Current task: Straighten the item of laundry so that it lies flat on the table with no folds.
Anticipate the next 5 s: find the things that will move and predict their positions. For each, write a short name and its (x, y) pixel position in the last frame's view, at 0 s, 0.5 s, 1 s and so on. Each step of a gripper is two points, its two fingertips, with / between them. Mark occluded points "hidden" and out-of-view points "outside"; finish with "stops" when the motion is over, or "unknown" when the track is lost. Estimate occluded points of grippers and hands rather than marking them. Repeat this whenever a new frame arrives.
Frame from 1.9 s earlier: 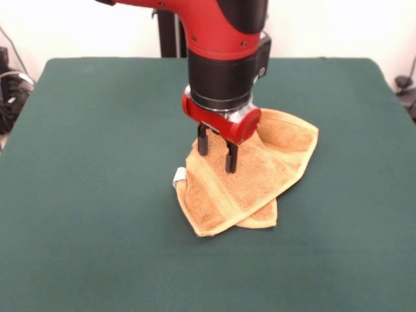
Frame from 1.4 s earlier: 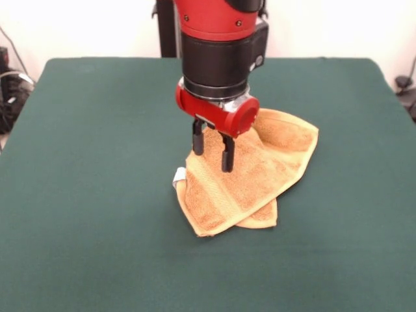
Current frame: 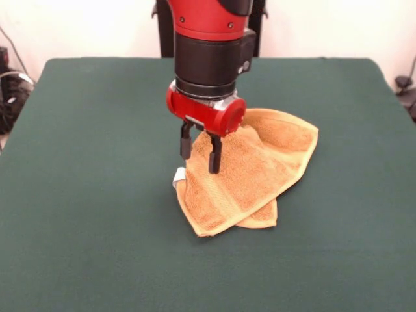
gripper: (209, 171)/(189, 160) (212, 169)/(191, 158) (224, 169)/(203, 158) (222, 169)/(201, 158) (218, 169)/(197, 158) (219, 163)/(197, 152) (220, 159)/(197, 148) (223, 154)/(201, 143) stops

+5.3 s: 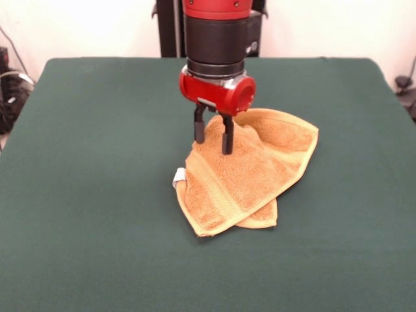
gripper: (223, 152)/(203, 143) (208, 150)/(189, 141) (208, 148)/(188, 139) (234, 145)/(212, 137) (226, 146)/(204, 137) (223, 148)/(202, 140) (238, 155)/(214, 147) (222, 155)/(199, 146) (213, 151)/(191, 142) (227, 151)/(204, 143) (229, 152)/(206, 145)

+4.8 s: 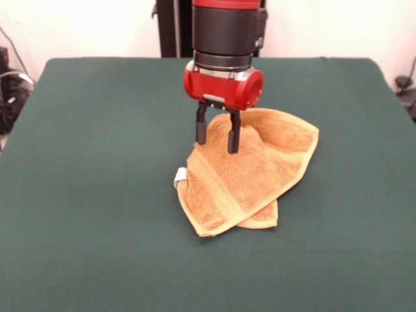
gripper: (228, 152)/(205, 144) (231, 151)/(208, 144) (234, 146)/(211, 139) (233, 141)/(210, 135) (230, 141)/(208, 135) (222, 140)/(201, 133) (223, 140)/(201, 133) (228, 140)/(206, 133) (224, 147)/(202, 141) (217, 156)/(196, 149) (219, 160)/(197, 153)

